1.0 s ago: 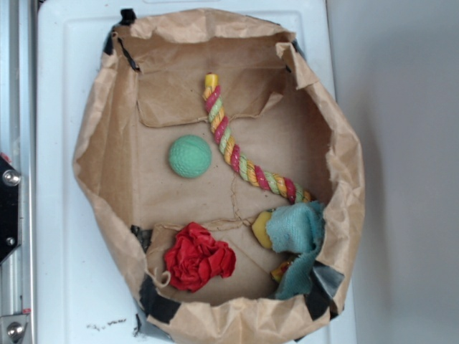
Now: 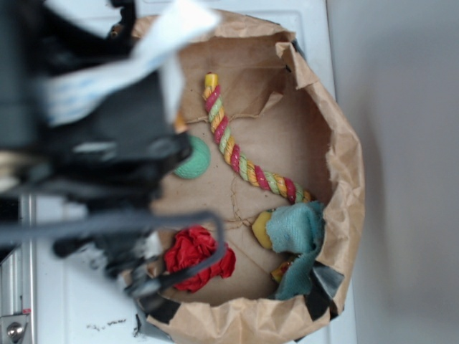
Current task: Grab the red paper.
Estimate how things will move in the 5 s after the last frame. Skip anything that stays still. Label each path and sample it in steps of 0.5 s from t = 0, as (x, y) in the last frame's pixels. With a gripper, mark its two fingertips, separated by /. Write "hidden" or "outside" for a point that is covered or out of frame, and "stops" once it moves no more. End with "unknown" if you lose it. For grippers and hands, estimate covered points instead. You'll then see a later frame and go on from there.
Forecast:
crumpled red paper: (199, 257) (199, 257) (199, 257) (199, 257) (199, 257) (199, 257) (199, 257) (206, 257) (206, 256) (203, 252) (195, 207)
black robot gripper: (129, 254)/(122, 115) (204, 242)/(182, 112) (222, 260)/(201, 133) (192, 279)/(181, 157) (181, 291)/(174, 176) (198, 294)/(187, 185) (214, 297)/(201, 193) (218, 284)/(208, 220) (217, 279)/(208, 229) (214, 275)/(205, 231) (208, 229)/(199, 186)

